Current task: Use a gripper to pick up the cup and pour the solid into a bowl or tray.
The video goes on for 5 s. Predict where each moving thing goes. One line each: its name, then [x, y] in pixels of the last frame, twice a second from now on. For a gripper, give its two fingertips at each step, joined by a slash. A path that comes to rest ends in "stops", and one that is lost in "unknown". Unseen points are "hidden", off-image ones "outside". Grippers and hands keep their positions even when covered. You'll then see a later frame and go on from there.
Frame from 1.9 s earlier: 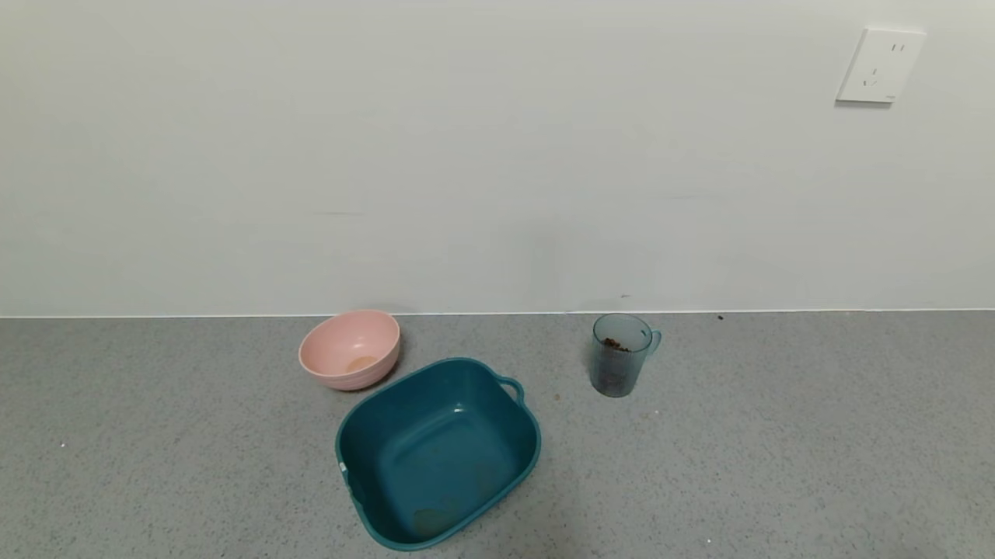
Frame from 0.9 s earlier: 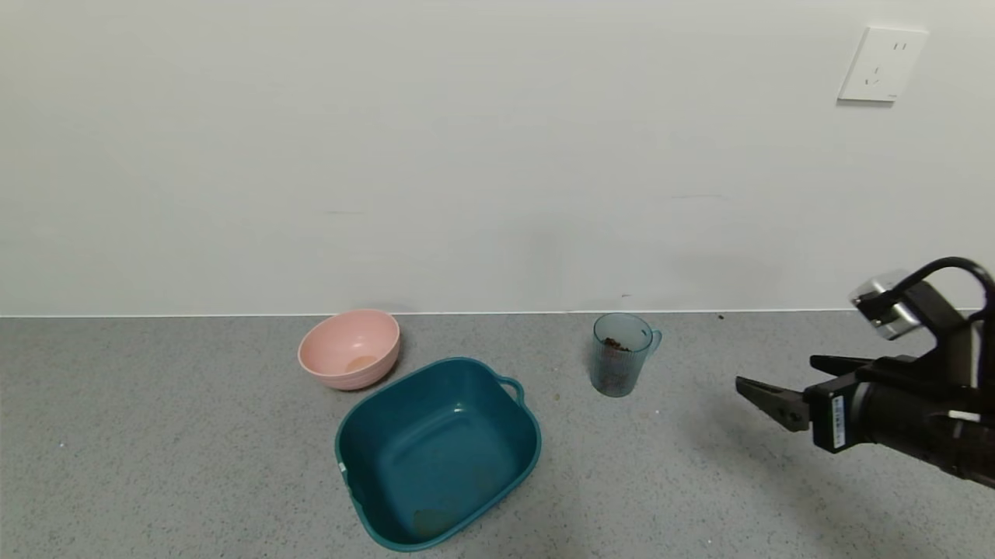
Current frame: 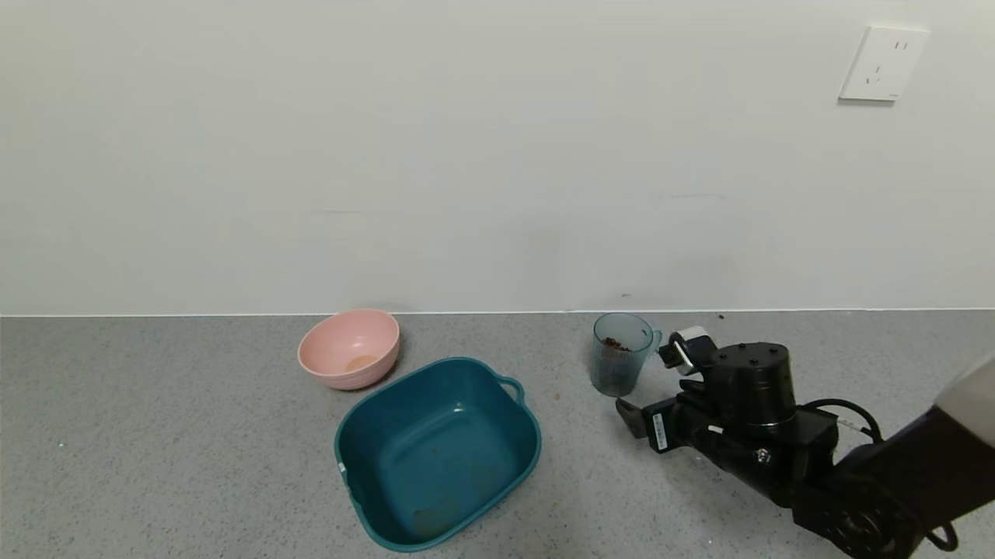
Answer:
translucent blue cup: [620, 356] [620, 356] [620, 356] [620, 356] [620, 356] [619, 353] [619, 351] [619, 341] [613, 317] [601, 298] [580, 310]
brown coffee beans: [616, 359] hidden hidden hidden hidden hidden hidden hidden [611, 321] [599, 304] hidden
robot's right gripper: [624, 403]/[685, 383] [602, 379]/[662, 367] [589, 361]/[649, 353] [583, 355]/[643, 351] [580, 361]/[639, 356] [587, 361]/[634, 357] [590, 360]/[636, 356] [594, 351]/[641, 347] [590, 335]/[639, 322] [584, 325]/[630, 296] [566, 341]/[607, 302]

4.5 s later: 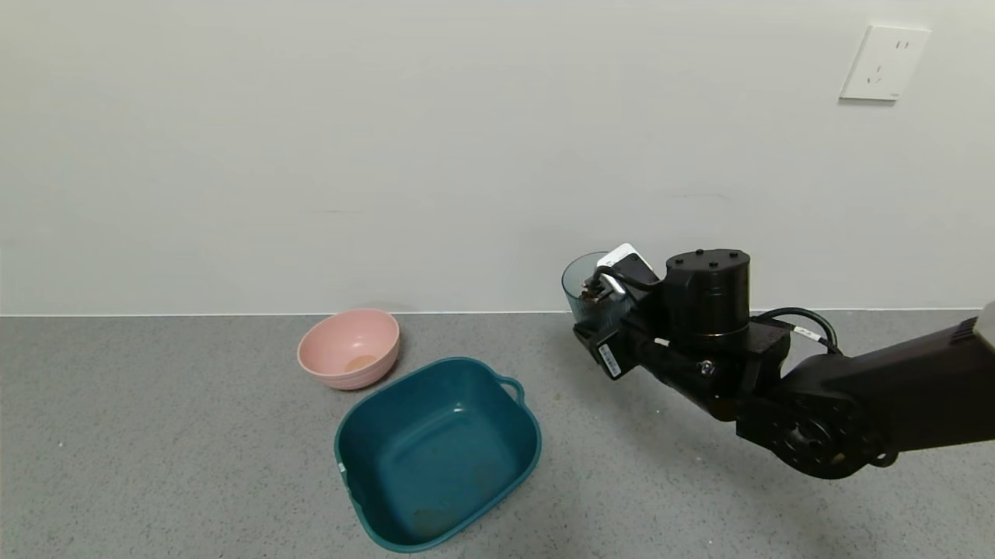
translucent blue cup: [600, 297] [578, 311] [556, 325] [541, 341] [531, 356] [521, 368] [514, 378] [507, 385] [504, 390] [502, 395] [497, 399]
brown coffee beans: [599, 303] hidden hidden hidden hidden hidden hidden hidden [482, 436] [470, 458] [461, 472]
robot's right gripper: [583, 326]/[629, 296] [565, 343]/[605, 302] [556, 363]/[588, 311] [554, 381]/[574, 323] [554, 382]/[565, 321] [557, 384]/[558, 324] [556, 380]/[547, 321] [551, 376]/[535, 319] [546, 381]/[525, 327] [545, 384]/[518, 332] [542, 387]/[514, 334]

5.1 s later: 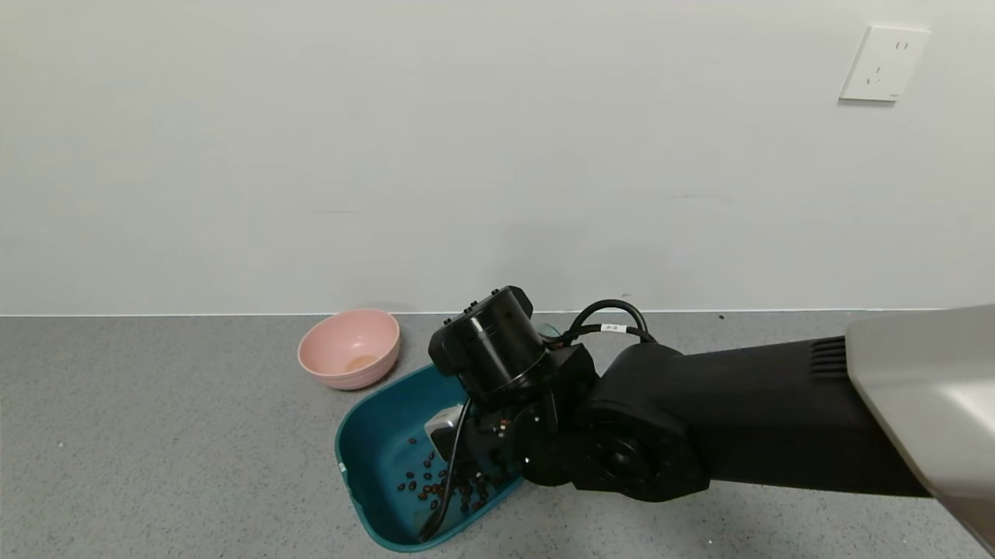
translucent blue cup: [496, 399] [495, 396] [496, 397] [497, 398] [499, 399] [497, 392] [497, 382] [517, 348] [561, 303] [583, 301] [593, 312]
robot's right gripper: [541, 387]/[513, 335] [538, 386]/[513, 332] [541, 386]/[517, 332] [542, 387]/[517, 333] [544, 389]/[519, 336] [543, 387]/[519, 333] [540, 381]/[530, 322] [550, 363]/[554, 304] [568, 332]/[596, 281] [576, 315]/[623, 283] [574, 330]/[624, 310]

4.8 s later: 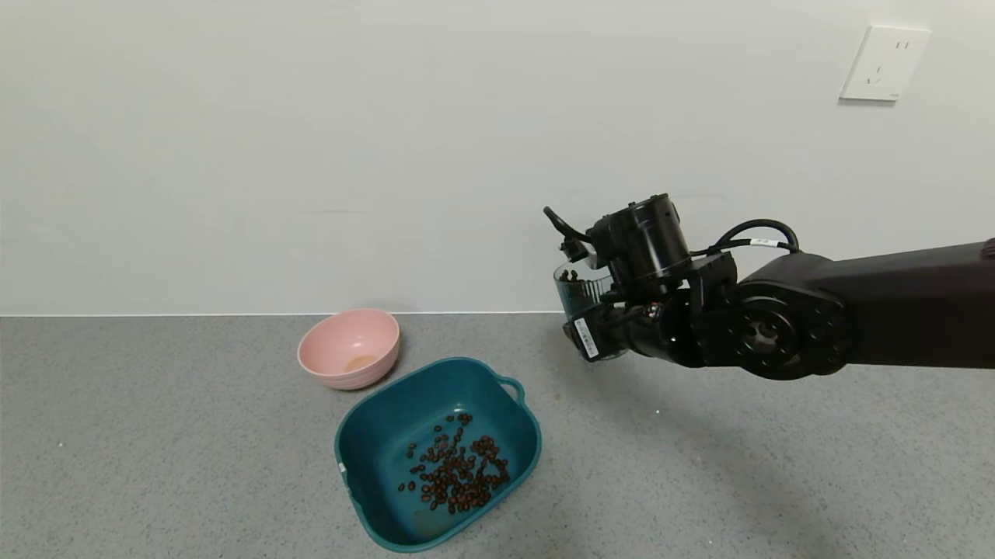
translucent blue cup: [591, 311] [597, 315] [601, 323] [599, 338] [596, 345] stops
robot's right gripper: [574, 323]/[624, 300] [573, 333]/[624, 317] [579, 337]/[627, 327] [577, 349]/[622, 340] [573, 351]/[617, 342] [571, 357]/[619, 347] [567, 360]/[621, 347] [576, 370]/[631, 355] [617, 377]/[681, 355] [752, 417]/[831, 379] [971, 508]/outside

